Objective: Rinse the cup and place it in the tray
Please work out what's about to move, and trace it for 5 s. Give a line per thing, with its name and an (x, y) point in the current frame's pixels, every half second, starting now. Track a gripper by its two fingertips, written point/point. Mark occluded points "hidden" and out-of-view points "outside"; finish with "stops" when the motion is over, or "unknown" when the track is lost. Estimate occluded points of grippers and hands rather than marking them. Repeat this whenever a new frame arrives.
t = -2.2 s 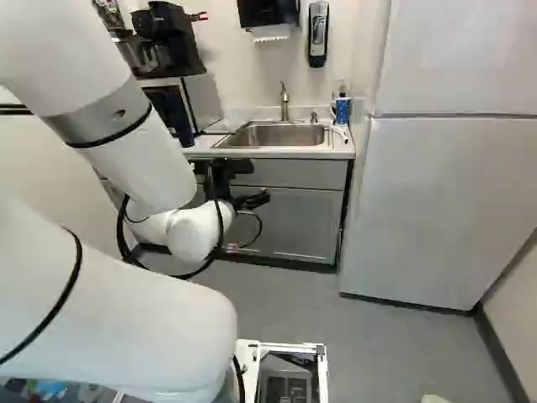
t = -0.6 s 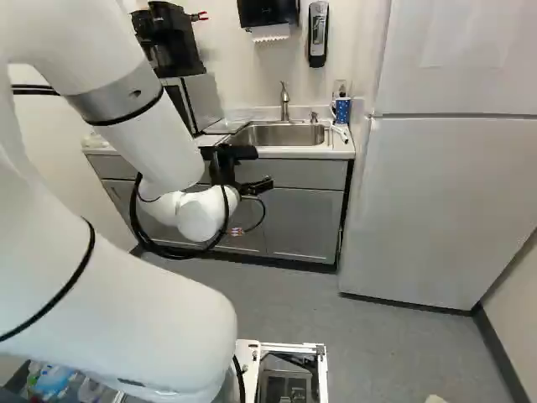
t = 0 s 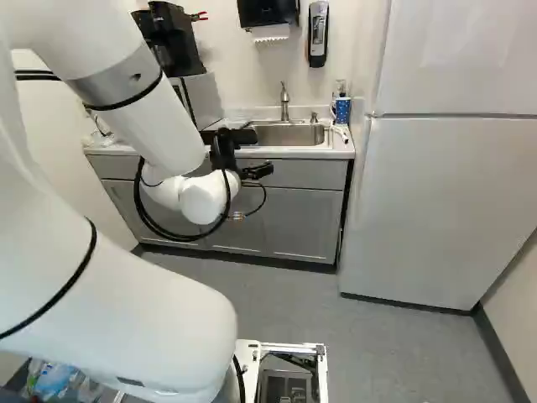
black robot gripper: (230, 162)/(269, 164) (230, 150)/(269, 151) (230, 138)/(268, 139) (230, 128)/(269, 129) (230, 119)/(269, 120) (229, 110)/(269, 111) (229, 102)/(270, 103) (229, 95)/(270, 96) (229, 89)/(270, 90) (228, 83)/(270, 84) (228, 79)/(270, 79)

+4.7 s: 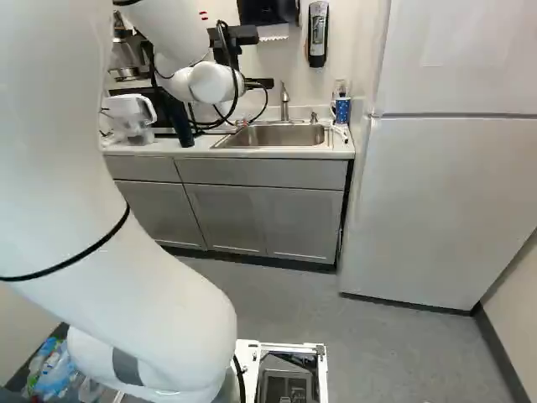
dark blue tumbler cup: (180, 125) (180, 125) (180, 125) (176, 126) (166, 130) (164, 131) (164, 133) (158, 137) (150, 141) (145, 143) (143, 144)

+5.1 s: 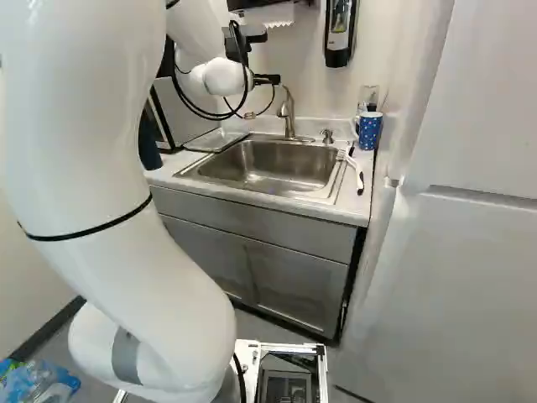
black robot gripper: (239, 78)/(278, 79) (247, 84)/(283, 85) (253, 90)/(288, 91) (257, 85)/(291, 86) (258, 83)/(291, 84) (256, 83)/(290, 84) (255, 84)/(291, 85) (255, 90)/(294, 92) (256, 106)/(298, 108) (255, 132)/(299, 134) (251, 141)/(297, 144)

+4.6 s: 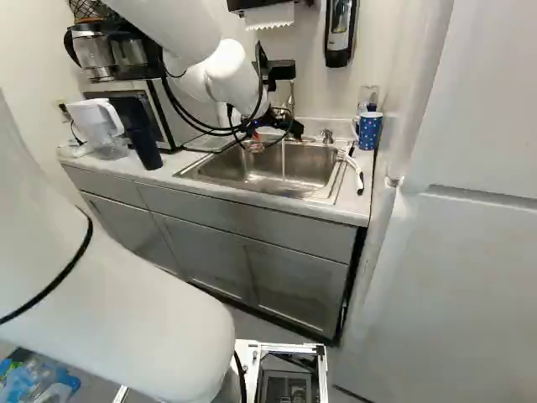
black robot gripper: (255, 137)/(300, 139) (250, 142)/(296, 145) (242, 146)/(288, 149) (228, 147)/(273, 149) (213, 146)/(259, 148) (201, 145)/(246, 146) (187, 147)/(232, 146) (174, 149)/(218, 146) (161, 150)/(205, 146) (149, 152)/(192, 145) (136, 153)/(179, 145)

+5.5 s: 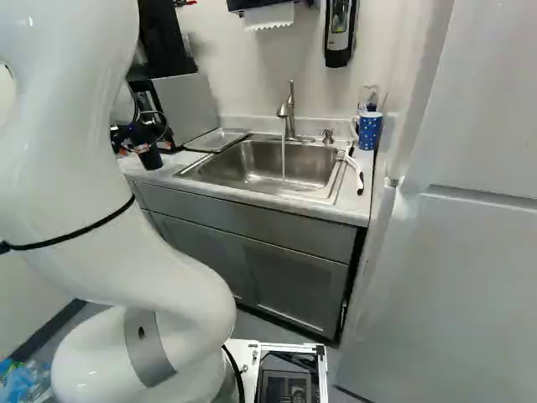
dark blue tumbler cup: (143, 144) (143, 144) (143, 144) (143, 144) (143, 144) (143, 144) (143, 144) (143, 144) (143, 144) (144, 142) (151, 136)
black robot gripper: (126, 151)/(169, 145) (123, 146)/(165, 142) (123, 145)/(164, 141) (122, 144)/(163, 139) (122, 143)/(162, 139) (122, 143)/(162, 139) (122, 145)/(162, 141) (125, 146)/(161, 143) (130, 148)/(159, 144) (134, 146)/(157, 143) (140, 141)/(164, 138)

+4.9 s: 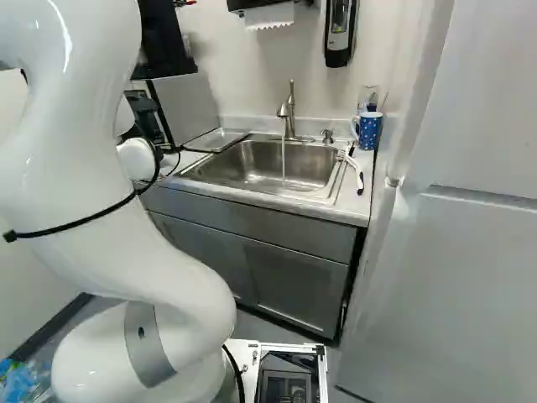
dark blue tumbler cup: (149, 137) (161, 131) (172, 130) (187, 129) (201, 129) (215, 129) (229, 127) (243, 129) (258, 133) (272, 140) (279, 144)
black robot gripper: (138, 142)/(161, 139) (150, 136)/(173, 134) (161, 132)/(184, 131) (175, 131)/(198, 130) (189, 130)/(213, 130) (204, 129)/(227, 129) (218, 127)/(241, 127) (232, 129)/(255, 129) (246, 133)/(269, 133) (260, 139)/(283, 139) (268, 143)/(290, 143)

